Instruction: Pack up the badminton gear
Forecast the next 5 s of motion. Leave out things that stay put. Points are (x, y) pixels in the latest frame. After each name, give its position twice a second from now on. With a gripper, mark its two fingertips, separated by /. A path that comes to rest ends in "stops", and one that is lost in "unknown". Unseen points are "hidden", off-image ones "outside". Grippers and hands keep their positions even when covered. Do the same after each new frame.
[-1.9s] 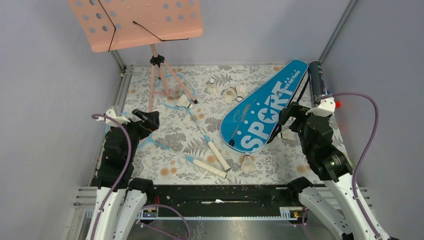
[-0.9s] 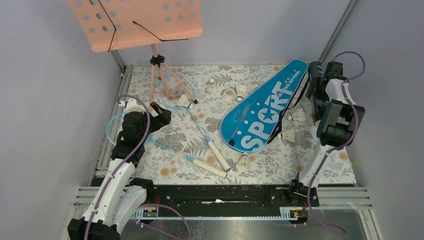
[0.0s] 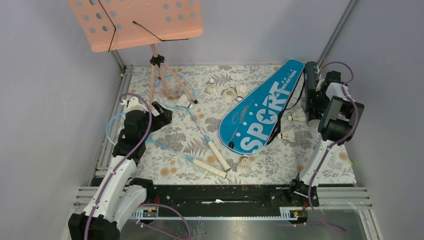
black shuttlecock tube: (313, 93) (310, 73) (263, 101) (246, 129) (235, 139) (236, 139) (237, 139) (225, 144) (222, 147) (227, 148) (220, 142)
robot's left gripper: (155, 118)/(171, 111) (155, 117)/(170, 111) (183, 115)/(196, 126) (223, 121)/(218, 145) (230, 123)/(221, 145) (233, 128)/(226, 143) (223, 128)/(226, 143) (211, 141)/(216, 155) (209, 144)/(214, 158) (214, 142)/(219, 157) (207, 139)/(214, 152)
robot's right gripper: (306, 112)/(319, 113) (305, 91)/(318, 95) (257, 123)/(267, 124) (248, 150)/(256, 152) (239, 158)/(247, 157) (241, 161)/(250, 158) (263, 151)/(276, 138) (251, 152)/(258, 143) (246, 144)/(247, 143) (258, 144)/(258, 144) (272, 143)/(272, 143)

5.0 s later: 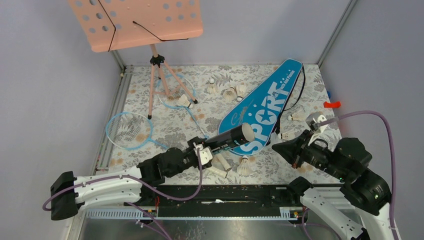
black shuttlecock tube: (221, 143) (185, 122) (175, 120) (174, 122) (176, 123) (186, 130) (202, 142) (207, 151) (208, 154) (211, 152) (211, 149)
white shuttlecock: (244, 166) (244, 166) (244, 166) hidden hidden hidden (254, 148) (249, 155) (243, 157) (239, 153) (235, 149)
robot's left gripper: (207, 139)/(214, 153) (181, 120)/(195, 125) (173, 121)/(188, 124) (174, 123)/(188, 127) (175, 123)/(190, 128) (178, 124)/(192, 130) (197, 135)/(207, 147) (204, 140)/(210, 153) (206, 142)/(212, 155) stops
robot's right gripper: (272, 144)/(272, 144) (270, 159)/(270, 159) (255, 156)/(273, 155) (243, 167)/(257, 158) (242, 168)/(250, 160) (248, 161)/(248, 161) (259, 145)/(259, 145) (253, 154)/(253, 154) (246, 154)/(246, 154) (241, 149)/(248, 143) (240, 149)/(256, 136)

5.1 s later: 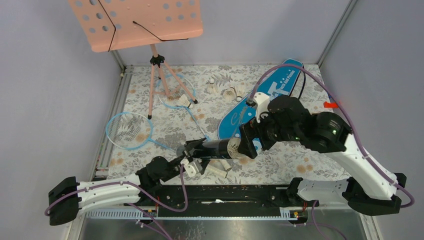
black shuttlecock tube: (211, 149) (205, 141) (199, 132) (192, 124) (191, 124) (192, 124) (207, 129) (218, 137) (219, 139) (212, 139) (209, 138)
white shuttlecock: (235, 149) (223, 132) (212, 115) (199, 100) (198, 100) (199, 100) (227, 113) hidden hidden hidden hidden
white shuttlecock: hidden hidden (288, 136) (288, 136) (288, 136) (288, 137) (283, 127) (267, 128) hidden hidden (238, 125)
robot's left gripper: (207, 139)/(214, 153) (206, 136)/(214, 150) (198, 130)/(209, 141) (186, 123)/(200, 130) (186, 123)/(200, 130) (187, 123)/(201, 131) (197, 127)/(209, 137) (208, 133)/(215, 146) (209, 134)/(216, 147) (206, 133)/(214, 145) (204, 132)/(212, 144)
robot's right gripper: (238, 149)/(254, 135) (222, 142)/(237, 128) (252, 117)/(272, 107) (283, 117)/(299, 127) (288, 124)/(297, 132) (289, 132)/(291, 134) (291, 119)/(291, 119) (269, 124)/(269, 124) (247, 130)/(247, 130) (228, 132)/(228, 132) (232, 129)/(238, 125)

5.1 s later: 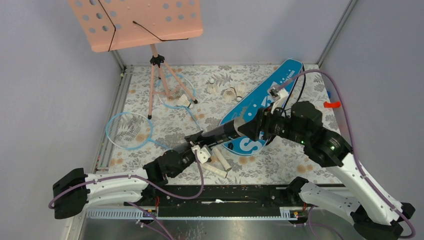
black shuttlecock tube: (209, 138) (193, 124) (187, 120) (184, 119) (187, 119) (196, 125) (210, 134) (218, 141) (220, 142) (215, 140) (215, 140)
white shuttlecock: (238, 125) (202, 98) (190, 90) (183, 88) (189, 90) (208, 102) (235, 119) hidden hidden hidden hidden
white shuttlecock: hidden hidden hidden (297, 116) (295, 117) (287, 115) (274, 113) (261, 131) (254, 137) hidden (244, 133)
robot's left gripper: (204, 132)/(213, 144) (193, 123)/(206, 131) (176, 118)/(192, 122) (180, 119)/(195, 123) (184, 120)/(198, 125) (188, 122)/(202, 129) (201, 131)/(211, 143) (207, 136)/(213, 149) stops
robot's right gripper: (238, 128)/(246, 123) (263, 116)/(284, 115) (290, 110)/(306, 120) (292, 103)/(305, 111) (291, 114)/(299, 120) (294, 114)/(294, 114) (275, 115)/(275, 115) (265, 133)/(265, 133) (249, 138)/(249, 138) (230, 136)/(230, 136) (241, 130)/(247, 126)

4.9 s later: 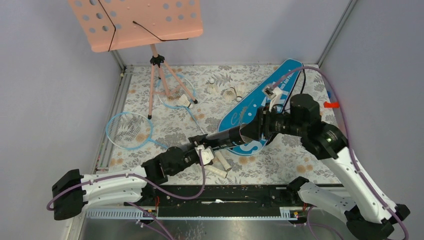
black shuttlecock tube: (215, 141) (210, 135) (174, 116) (175, 115) (177, 114) (185, 117) (206, 126) (218, 134) (222, 141) (224, 143) (218, 142)
white shuttlecock: (244, 134) (235, 123) (173, 83) (176, 83) (181, 83) (194, 90) (226, 109) hidden hidden hidden hidden
white shuttlecock: (240, 92) (240, 92) (240, 92) (240, 92) (240, 94) (242, 101) (255, 114) (259, 124) (254, 131) hidden hidden
robot's left gripper: (209, 135)/(216, 149) (202, 131)/(211, 143) (169, 119)/(185, 121) (169, 120)/(184, 122) (171, 120)/(186, 122) (171, 120)/(186, 122) (194, 126)/(206, 135) (206, 138)/(213, 150) (208, 138)/(214, 151) (212, 141)/(217, 155) (206, 139)/(212, 152)
robot's right gripper: (239, 131)/(244, 128) (255, 122)/(271, 112) (242, 97)/(258, 96) (230, 81)/(244, 80) (230, 92)/(241, 92) (237, 96)/(237, 96) (254, 104)/(254, 104) (264, 118)/(264, 118) (254, 130)/(254, 130) (238, 139)/(238, 139) (231, 136)/(233, 135)

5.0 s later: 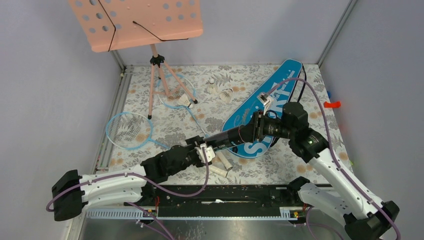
black shuttlecock tube: (217, 142) (212, 137) (196, 130) (177, 122) (170, 119) (176, 121) (190, 127) (205, 137) (212, 146) stops
white shuttlecock: hidden (236, 123) (211, 109) (180, 91) (169, 84) (180, 88) (203, 102) (225, 117) hidden hidden hidden
white shuttlecock: (227, 95) (227, 95) hidden hidden hidden (225, 90) (236, 102) (248, 120) (244, 129) (242, 133) (241, 135)
robot's left gripper: (205, 139)/(211, 152) (205, 136)/(213, 149) (179, 120)/(194, 125) (165, 121)/(180, 122) (160, 124)/(176, 123) (164, 124)/(179, 125) (182, 128)/(195, 135) (199, 135)/(208, 147) (206, 140)/(213, 154) (209, 140)/(216, 153) (210, 140)/(217, 154)
robot's right gripper: (233, 135)/(236, 133) (252, 128)/(267, 120) (239, 105)/(257, 97) (226, 101)/(234, 86) (223, 93)/(224, 88) (229, 93)/(229, 93) (238, 91)/(238, 91) (256, 115)/(256, 115) (244, 121)/(244, 121) (238, 130)/(241, 126) (244, 136)/(255, 126)

